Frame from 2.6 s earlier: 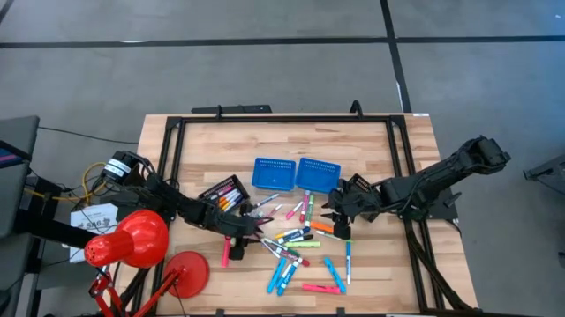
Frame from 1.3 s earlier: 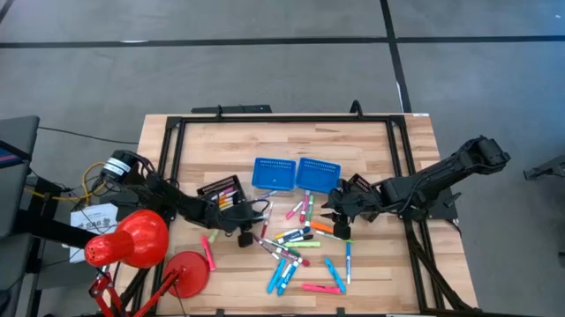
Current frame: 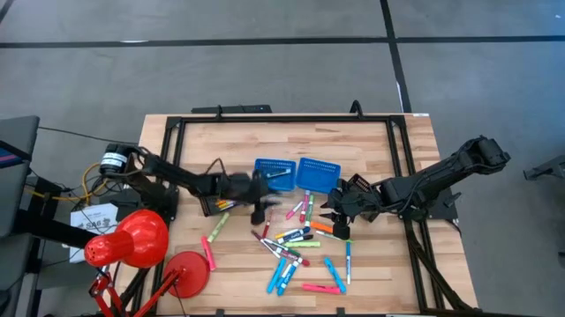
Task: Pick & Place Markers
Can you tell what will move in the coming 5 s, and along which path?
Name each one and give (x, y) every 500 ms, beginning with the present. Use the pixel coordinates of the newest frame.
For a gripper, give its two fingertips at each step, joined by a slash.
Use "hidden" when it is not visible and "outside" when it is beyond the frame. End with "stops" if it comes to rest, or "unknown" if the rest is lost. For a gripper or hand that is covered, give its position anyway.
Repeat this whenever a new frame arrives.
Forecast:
thin red capped marker: (265, 244) (265, 244) (265, 245) (266, 245) (267, 246) (268, 248) (272, 242) (280, 214) (282, 207) stops
thin crimson marker: (267, 224) (269, 218) (270, 219) (274, 221) (275, 222) (272, 220) (268, 216) (266, 210) stops
yellow capped marker: (287, 233) (287, 233) (287, 233) (287, 233) (287, 233) (287, 233) (286, 230) (286, 222) stops
robot's left gripper: (281, 197)/(281, 205) (273, 236)/(271, 244) (269, 239)/(267, 248) (268, 243)/(267, 247) (267, 246)/(266, 248) (265, 248)/(264, 253) (267, 241)/(267, 242) (276, 208)/(276, 210) stops
robot's right gripper: (320, 215)/(320, 209) (320, 215)/(320, 209) (320, 215)/(320, 209) (320, 215)/(320, 209) (320, 215)/(320, 209) (320, 215)/(320, 209) (314, 215)/(314, 208) (297, 213)/(296, 206) (286, 211)/(286, 204) (285, 211)/(284, 204) (284, 207)/(284, 206)

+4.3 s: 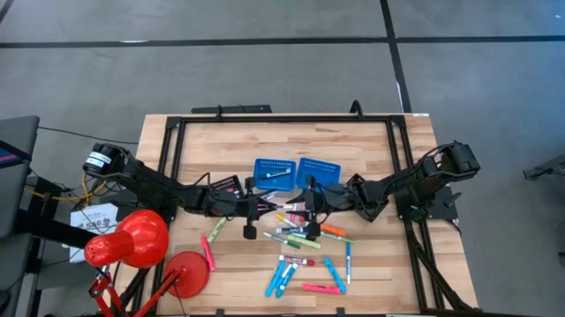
thin red capped marker: (282, 207) (282, 207) (282, 206) (304, 198) (326, 190) (339, 183) (315, 180) stops
navy blue marker: (293, 230) (293, 230) (293, 230) (293, 230) (293, 230) (293, 230) (293, 230) (293, 230) (293, 227) (289, 215) (284, 197)
robot's left gripper: (277, 206)/(277, 208) (277, 206)/(277, 208) (277, 204)/(277, 209) (276, 202)/(277, 207) (276, 202)/(277, 207) (276, 202)/(277, 207) (274, 203)/(274, 208) (272, 203)/(272, 208) (270, 204)/(270, 209) (267, 205)/(268, 209) (267, 194)/(268, 198)
robot's right gripper: (286, 212)/(286, 205) (284, 209)/(284, 206) (285, 207)/(285, 205) (306, 190)/(306, 188) (347, 186)/(348, 184) (340, 181)/(341, 179) (324, 184)/(326, 180) (303, 223)/(303, 217) (299, 230)/(298, 225) (296, 227)/(296, 225) (285, 194)/(286, 191)

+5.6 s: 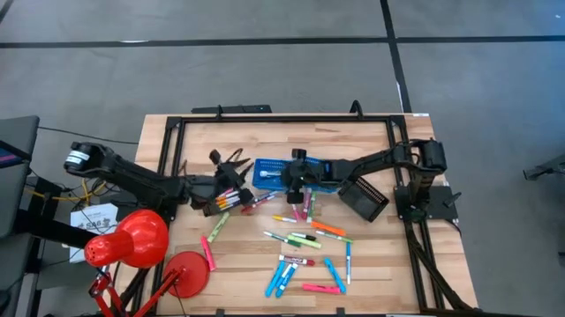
navy blue marker: (277, 174) (277, 176) (275, 186) stops
thin crimson marker: (255, 205) (255, 205) (255, 205) (255, 204) (257, 204) (261, 204) (265, 205) (266, 205) (266, 205) (268, 195) (293, 184)
robot's left gripper: (252, 160)/(255, 164) (267, 198)/(268, 203) (263, 217)/(264, 223) (258, 203)/(260, 210) (253, 205)/(254, 209) (261, 207)/(262, 208) (263, 207)/(263, 208) (264, 207)/(264, 208) (265, 207)/(265, 207) (264, 202)/(265, 207) (263, 199)/(264, 204)
robot's right gripper: (281, 175)/(281, 172) (282, 175)/(283, 167) (278, 185)/(279, 174) (278, 187)/(279, 177) (277, 191)/(277, 182) (275, 213)/(273, 205) (270, 210)/(269, 203) (268, 210)/(267, 203) (262, 215)/(261, 210) (271, 201)/(271, 198) (316, 169)/(317, 167)

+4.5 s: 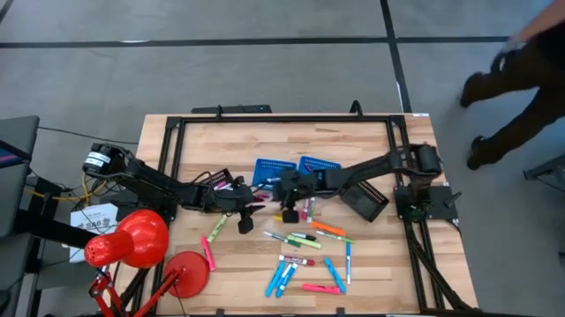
black basket with markers: (215, 189) (215, 189) (215, 189) (214, 190) (210, 191) (208, 189) (207, 189) stops
thin crimson marker: (268, 195) (293, 184) (314, 176) stops
robot's left gripper: (264, 202)/(265, 207) (263, 199)/(264, 204) (258, 199)/(260, 203) (257, 196)/(259, 203) (251, 199)/(254, 207) (259, 192)/(261, 200) (251, 195)/(253, 202) (252, 198)/(254, 203) (256, 204)/(256, 205) (260, 199)/(261, 200) (260, 199)/(261, 201)
robot's right gripper: (271, 201)/(271, 198) (316, 169)/(317, 167) (314, 174)/(316, 170) (306, 174)/(309, 167) (306, 173)/(309, 167) (303, 173)/(306, 166) (299, 170)/(301, 164) (298, 170)/(301, 164) (295, 174)/(297, 167) (276, 204)/(275, 197) (270, 197)/(269, 189)

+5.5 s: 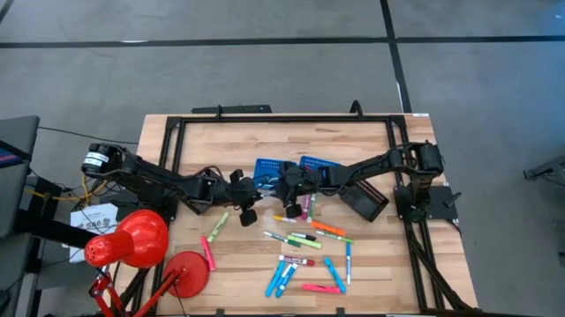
blue basket: (275, 175) (276, 170) (277, 165) stops
dark green capped marker: (276, 180) (277, 175) (278, 166) (280, 159) stops
navy blue marker: (274, 187) (275, 179) (277, 170) (279, 164) stops
thin purple marker: (267, 194) (277, 192) (297, 185) (317, 177) stops
light green highlighter: (218, 227) (218, 227) (218, 227) (218, 227) (218, 227) (218, 227) (218, 227) (227, 219) (239, 208) (275, 190) (289, 184)
robot's left gripper: (262, 195)/(262, 197) (262, 192)/(263, 196) (262, 191)/(263, 196) (262, 191)/(263, 196) (261, 199)/(262, 204) (231, 216)/(233, 219) (222, 217)/(224, 222) (221, 216)/(224, 221) (253, 206)/(254, 209) (279, 188)/(279, 191) (291, 179)/(291, 184)
robot's right gripper: (271, 195)/(270, 191) (275, 189)/(275, 187) (295, 176)/(295, 175) (336, 168)/(337, 166) (332, 168)/(334, 163) (330, 169)/(333, 164) (331, 169)/(332, 164) (330, 169)/(332, 164) (317, 180)/(318, 174) (327, 187)/(328, 181) (319, 181)/(319, 175)

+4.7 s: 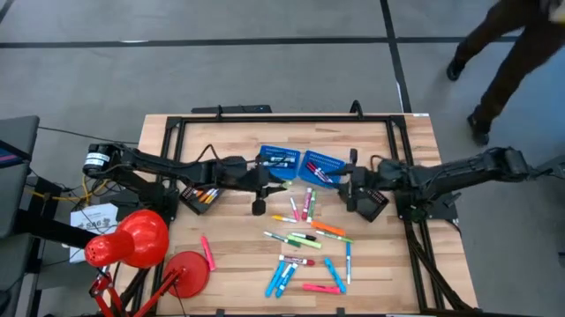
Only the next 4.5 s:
light green highlighter: (286, 185) (290, 183) (291, 184) (291, 184) (309, 175) hidden hidden hidden hidden hidden
robot's left gripper: (287, 184)/(287, 188) (292, 183)/(292, 187) (292, 185)/(291, 189) (292, 184)/(291, 189) (291, 179)/(291, 187) (290, 177)/(291, 185) (290, 174)/(291, 182) stops
robot's right gripper: (323, 182)/(323, 175) (310, 186)/(310, 178) (283, 192)/(284, 180) (274, 189)/(275, 186) (290, 178)/(291, 176) (348, 167)/(350, 165) (360, 193)/(363, 191) (364, 198)/(366, 196) (364, 197)/(366, 195) (358, 195)/(359, 193)

